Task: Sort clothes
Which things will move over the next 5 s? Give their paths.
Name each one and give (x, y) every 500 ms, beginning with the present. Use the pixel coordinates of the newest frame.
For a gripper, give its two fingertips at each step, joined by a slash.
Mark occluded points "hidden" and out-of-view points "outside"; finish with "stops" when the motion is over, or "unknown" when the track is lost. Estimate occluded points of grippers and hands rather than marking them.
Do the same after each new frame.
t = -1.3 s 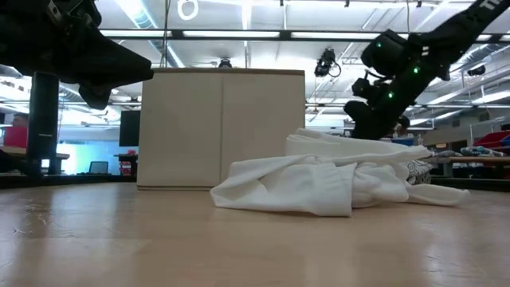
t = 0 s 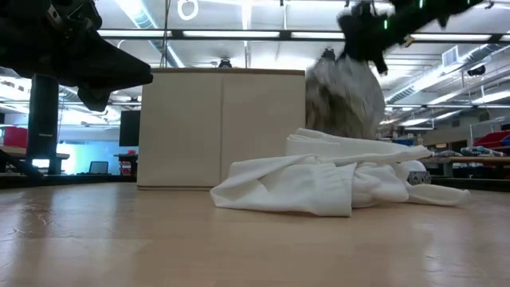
large white garment: (316, 174) (316, 174) (316, 174) (316, 174) (316, 174) (316, 174) (316, 174) (310, 145) (302, 110) (284, 67) (232, 16)
robot's right gripper: (327, 70)/(327, 71) outside (230, 50)/(231, 51) (215, 128)/(221, 130) (224, 84)/(236, 91) (271, 45)/(277, 56) (333, 69)/(332, 85) (352, 125)/(347, 133) (327, 103)/(327, 104) outside outside

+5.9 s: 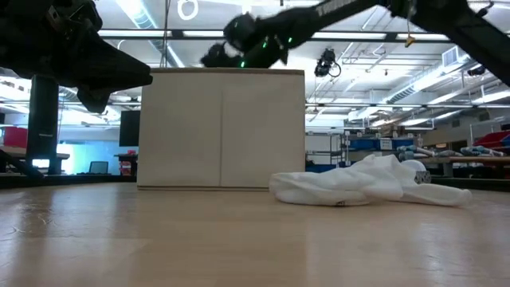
white sock: (405, 187) (405, 187) (405, 187) (405, 187) (403, 187) (400, 187) (397, 188) (394, 188) (395, 188) (382, 167) (313, 68)
white sock with black logo: (331, 186) (331, 186) (331, 186) (331, 186) (329, 186) (321, 186) (314, 187) (310, 187) (309, 187) (310, 185) (321, 176)
robot's right gripper: (199, 109)/(203, 112) (195, 106)/(205, 116) (241, 27)/(248, 42) (317, 46)/(319, 62) (386, 122)/(383, 135) (398, 170)/(396, 174) (360, 152)/(359, 152) (383, 134)/(382, 136) (404, 177)/(399, 183) (376, 155)/(376, 155) (316, 3)/(316, 3)

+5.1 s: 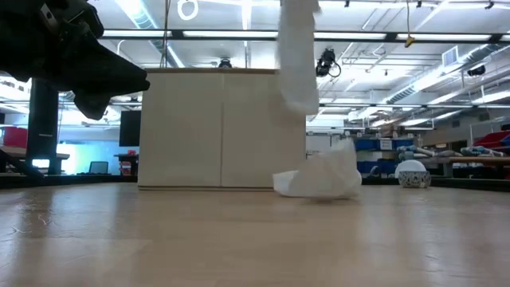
white sock: (299, 48) (249, 21) hidden hidden hidden hidden hidden hidden hidden hidden hidden
white sock with black logo: (324, 174) (324, 175) (324, 175) (324, 175) (324, 175) (324, 175) (324, 175) (312, 173) (251, 133) (203, 25) (226, 45)
robot's right gripper: outside outside (231, 81)/(236, 83) (223, 119)/(237, 123) (257, 25)/(266, 39) (319, 15)/(318, 20) (372, 117)/(367, 122) (342, 167)/(332, 160) (258, 117)/(258, 117) outside (246, 60)/(246, 60)

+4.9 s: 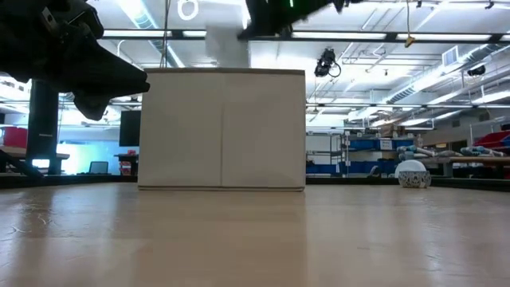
white sock with black logo: (226, 45) hidden (241, 68) hidden hidden hidden hidden hidden hidden hidden hidden
robot's left gripper: (148, 86)/(145, 78) (148, 86)/(145, 77) (148, 87)/(145, 79) (150, 76)/(146, 71) (160, 91)/(156, 85) (147, 79)/(141, 73) (119, 59)/(111, 53) stops
robot's right gripper: (239, 37)/(239, 37) (240, 99)/(246, 104) (248, 45)/(258, 57) (307, 7)/(312, 25) (347, 41)/(347, 60) (367, 52)/(365, 72) (384, 23)/(375, 49) (391, 17)/(379, 43) (392, 73)/(379, 93) (394, 129)/(390, 139) (414, 157)/(400, 160)

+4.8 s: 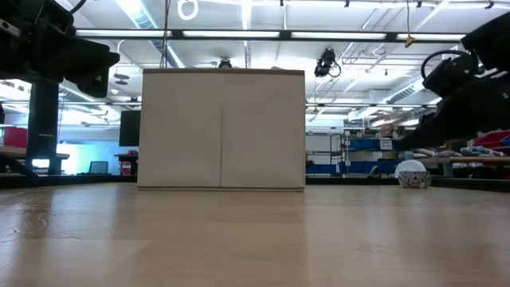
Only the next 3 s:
robot's right gripper: (402, 143)/(393, 147) (420, 165)/(404, 168) (417, 161)/(402, 165) stops

